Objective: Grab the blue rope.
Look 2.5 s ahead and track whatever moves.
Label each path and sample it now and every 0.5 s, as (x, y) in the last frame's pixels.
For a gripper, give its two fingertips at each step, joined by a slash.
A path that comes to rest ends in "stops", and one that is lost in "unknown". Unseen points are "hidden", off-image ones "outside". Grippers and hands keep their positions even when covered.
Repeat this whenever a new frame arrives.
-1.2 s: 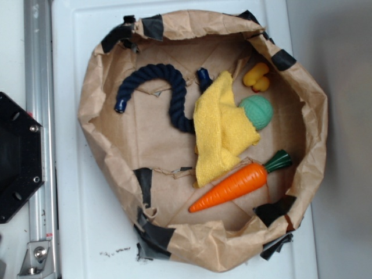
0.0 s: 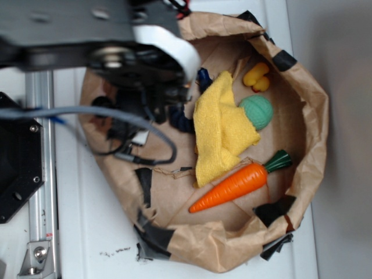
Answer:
black robot gripper: (128, 113)/(173, 94) (141, 105)/(182, 89) (145, 100)/(183, 85) (152, 98)/(181, 86) (160, 98)/(176, 89) (160, 92)/(174, 85)

